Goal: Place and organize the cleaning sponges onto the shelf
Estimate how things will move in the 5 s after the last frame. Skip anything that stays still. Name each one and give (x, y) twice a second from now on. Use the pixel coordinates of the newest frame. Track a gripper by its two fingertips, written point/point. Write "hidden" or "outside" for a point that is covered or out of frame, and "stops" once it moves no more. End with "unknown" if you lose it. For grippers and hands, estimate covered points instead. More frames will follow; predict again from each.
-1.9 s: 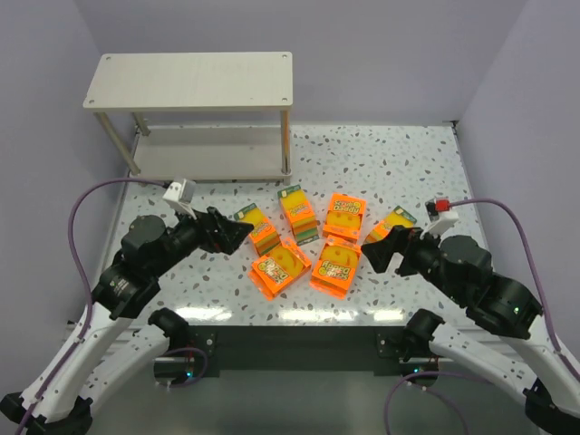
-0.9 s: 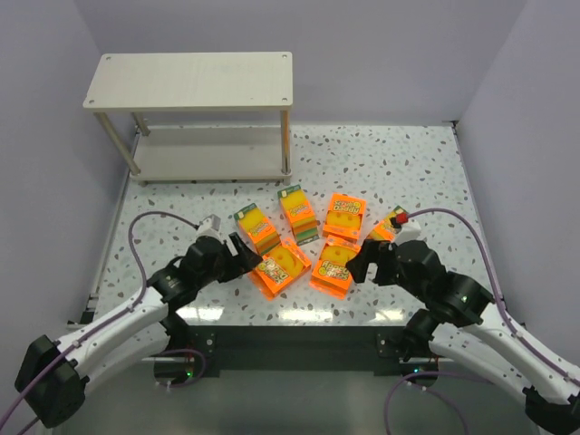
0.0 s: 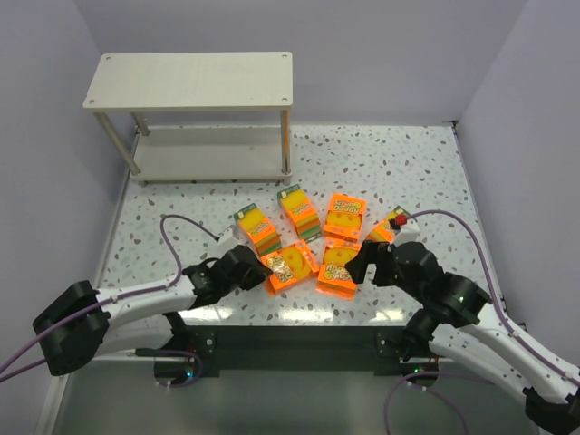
orange Scrub Daddy sponge box: (290, 267) (281, 273) (263, 229) (207, 191) (176, 167) (167, 153) stops
robot's left gripper: (268, 272)/(270, 271) (259, 276)/(259, 276) (241, 234)/(241, 234) (177, 194)/(177, 194) (164, 184)/(164, 184) (155, 166)/(155, 166) (158, 169)/(158, 169) (160, 166)/(159, 162) (165, 171)/(167, 154) (226, 214)/(226, 214) (232, 242)/(232, 242)
robot's right gripper: (347, 264)/(376, 263) (347, 265)/(375, 264) (346, 265)/(375, 264) (348, 267)/(376, 266) (345, 271)/(373, 269) (341, 271)/(369, 269) (340, 271)/(367, 269) (340, 272)/(367, 269) (338, 274)/(365, 271) (329, 266)/(347, 264) (296, 237)/(296, 237)

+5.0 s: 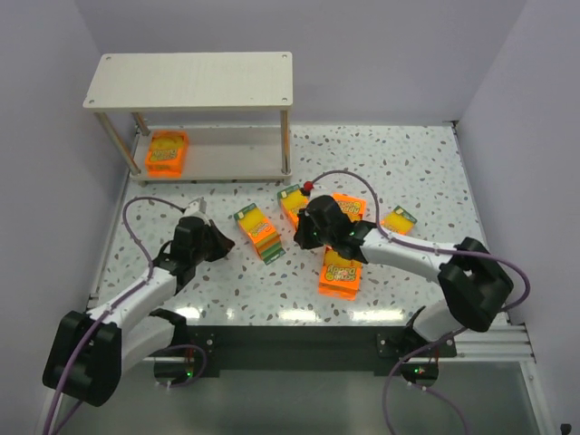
robot's left gripper: (232, 242)/(232, 242) (235, 237)/(235, 237) (246, 222)/(246, 222) (232, 217)/(247, 214) (227, 232)/(242, 224) (241, 244)/(250, 233) (248, 246)/(256, 237) (251, 240)/(254, 236) (247, 239)/(255, 230) (254, 235)/(256, 232) (255, 231)/(255, 231)
robot's right gripper: (296, 237)/(296, 237) (278, 218)/(278, 218) (271, 239)/(272, 239) (265, 254)/(265, 254) (288, 259)/(303, 252) (304, 267)/(322, 261) (307, 269)/(325, 263) (309, 272)/(328, 267) stops

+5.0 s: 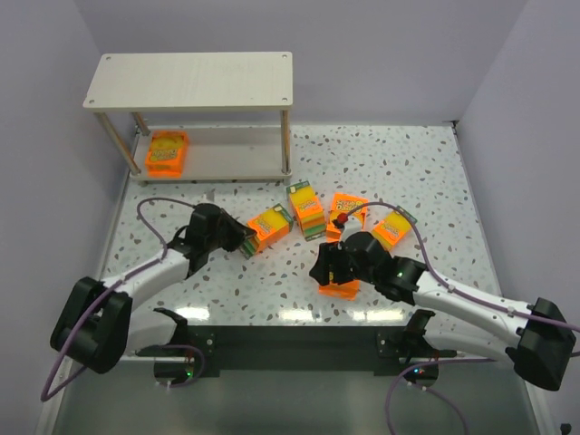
multicolored sponge pack with orange wrapper: (267, 230) (230, 201) (177, 126) (145, 80) (117, 73) (120, 68) (122, 65) stops
orange Scrub Daddy sponge box: (340, 269) (340, 269) (340, 269) (340, 269) (340, 269) (340, 269) (340, 269) (340, 269) (340, 269) (335, 271) (299, 283)
robot's left gripper: (254, 231)/(254, 231) (218, 206)/(218, 206) (166, 139)/(166, 139) (136, 86)/(136, 86) (109, 80)/(109, 80) (106, 70)/(106, 70) (109, 67)/(109, 66) (107, 68)/(98, 44) (190, 138)/(201, 128) (257, 229)/(272, 227) (247, 255)/(262, 254)
robot's right gripper: (311, 272)/(329, 267) (312, 272)/(330, 267) (313, 272)/(331, 266) (307, 262)/(325, 255) (308, 265)/(326, 257) (307, 266)/(326, 258) (307, 266)/(326, 258) (309, 265)/(328, 256) (330, 245)/(356, 243) (344, 259)/(367, 263) (311, 272)/(323, 275)

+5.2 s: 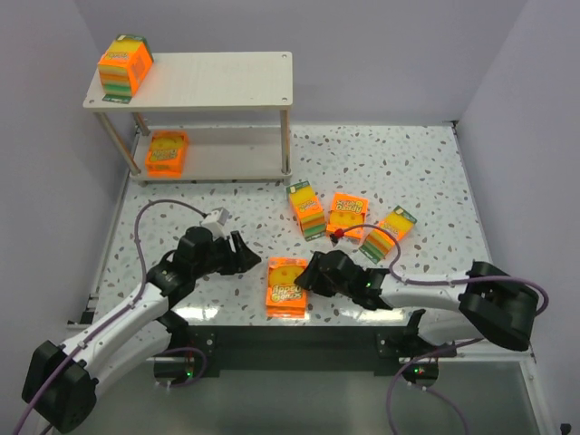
orange Scrub Daddy sponge box: (287, 286) (266, 270) (256, 260) (244, 256) (240, 256) (247, 252) (246, 238) (233, 202) (218, 159) (212, 154) (211, 153)
robot's left gripper: (246, 259)/(259, 258) (229, 259)/(244, 256) (230, 261)/(246, 256) (231, 271)/(245, 264) (220, 277)/(233, 268) (230, 263)/(233, 261) (229, 258)/(229, 258) (222, 211)/(222, 211) (209, 173)/(209, 173) (209, 164)/(209, 164) (205, 164)/(205, 164)
robot's right gripper: (296, 281)/(306, 284) (280, 269)/(283, 273) (269, 248)/(280, 265) (245, 253)/(256, 266) (253, 248)/(267, 257) (296, 266)/(314, 272) (320, 274)/(338, 280) (331, 275)/(350, 281) (337, 277)/(357, 283) (348, 279)/(368, 285) (351, 280)/(371, 286)

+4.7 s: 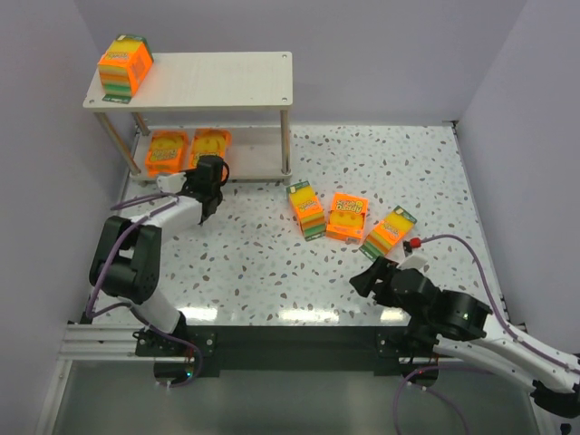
orange Scrub Daddy sponge box: (347, 217) (347, 217) (347, 217) (347, 217) (347, 218) (346, 223) (345, 228) (326, 259) (301, 290) (285, 282) (281, 280)
multicolored sponge pack with orange wrapper: (306, 210) (306, 210) (306, 210) (306, 210) (306, 210) (306, 210) (306, 210) (300, 212) (294, 214) stops
robot's left gripper: (206, 168)/(206, 168) (206, 165)/(206, 164) (207, 171)/(207, 151) (230, 176)/(239, 163) (262, 219)/(273, 219) (257, 242)/(267, 244) (257, 247)/(267, 249) (259, 251)/(269, 253) (262, 254)/(270, 257) (260, 251)/(268, 254) (259, 253)/(262, 254)
robot's right gripper: (351, 280)/(371, 286) (351, 280)/(371, 286) (353, 280)/(374, 286) (346, 260)/(373, 265) (343, 198)/(369, 205) (346, 211)/(366, 216) (349, 221)/(364, 225) (332, 269)/(343, 268) (307, 291)/(317, 285) (291, 273)/(305, 255) (314, 286)/(314, 285)

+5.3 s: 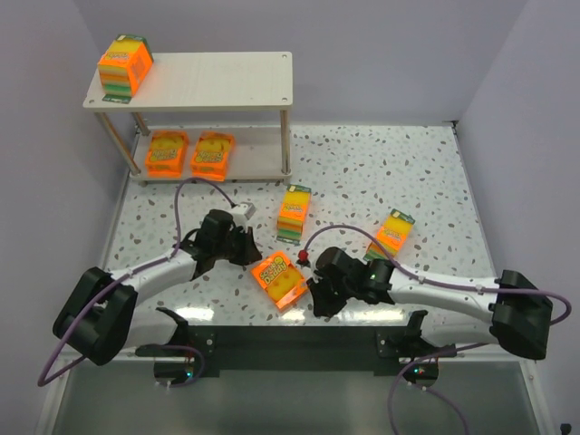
orange Scrub Daddy sponge box: (281, 280) (274, 275) (277, 264) (275, 263) (277, 264) (280, 264) (272, 252) (247, 216) (250, 173) (256, 147) (257, 150)
robot's left gripper: (260, 256)/(261, 256) (260, 255)/(260, 255) (256, 279)/(256, 279) (241, 270)/(250, 269) (245, 265)/(258, 261) (258, 268)/(259, 268) (255, 264)/(255, 264) (225, 227)/(225, 227) (243, 178)/(243, 178) (253, 161)/(253, 161) (253, 167)/(254, 158)
robot's right gripper: (315, 312)/(315, 312) (299, 295)/(299, 295) (300, 255)/(300, 255) (302, 255)/(302, 255) (307, 260)/(307, 260) (305, 260)/(305, 260) (305, 259)/(314, 256) (318, 253)/(337, 249) (329, 259)/(349, 256) (334, 263)/(354, 259) (336, 266)/(356, 262)

